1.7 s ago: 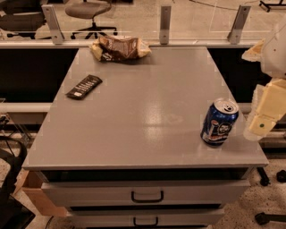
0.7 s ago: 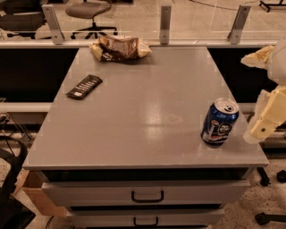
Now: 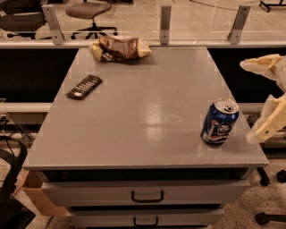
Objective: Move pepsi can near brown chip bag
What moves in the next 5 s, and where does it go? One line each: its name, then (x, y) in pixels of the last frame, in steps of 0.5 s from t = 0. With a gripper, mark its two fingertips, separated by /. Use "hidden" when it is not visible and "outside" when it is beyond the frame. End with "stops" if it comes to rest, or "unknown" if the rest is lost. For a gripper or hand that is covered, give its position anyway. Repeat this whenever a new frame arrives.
blue pepsi can: (219, 122) (219, 122) (219, 122) (219, 122) (219, 122) (219, 122) (219, 122) (219, 122) (219, 122) (219, 121) (217, 117)
robot gripper: (241, 64)/(249, 140) (244, 68)/(253, 140) (245, 76)/(253, 145) (244, 84)/(252, 151) (244, 86)/(250, 152) (240, 88)/(244, 152) (231, 91)/(233, 151) (222, 95)/(224, 148) (213, 101)/(215, 140) (207, 104)/(209, 133) (206, 101)/(207, 127)

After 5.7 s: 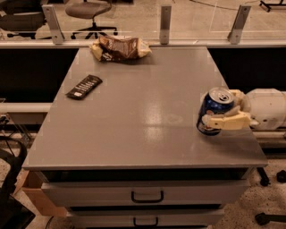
blue pepsi can: (215, 111) (203, 87) (191, 62) (182, 44) (178, 40) (175, 37) (174, 34) (175, 32) (175, 33) (175, 35) (172, 41)
robot gripper: (203, 98)/(204, 120) (192, 74)/(192, 93) (181, 50)/(180, 67) (172, 33)/(170, 48) (169, 32)/(167, 44) (166, 30)/(163, 39) (165, 28)/(162, 36) (166, 27)/(163, 34) (167, 27)/(163, 34) (167, 29)/(164, 36) (165, 34)/(161, 41)

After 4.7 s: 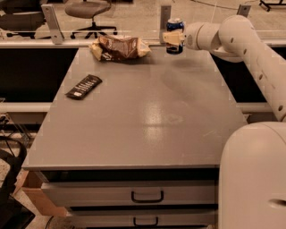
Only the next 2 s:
blue pepsi can: (175, 37) (172, 42) (169, 46) stops
robot gripper: (167, 30)/(164, 37) (165, 36)/(161, 42) (164, 39)/(159, 45) (164, 39)/(159, 46) (164, 38)/(157, 47)

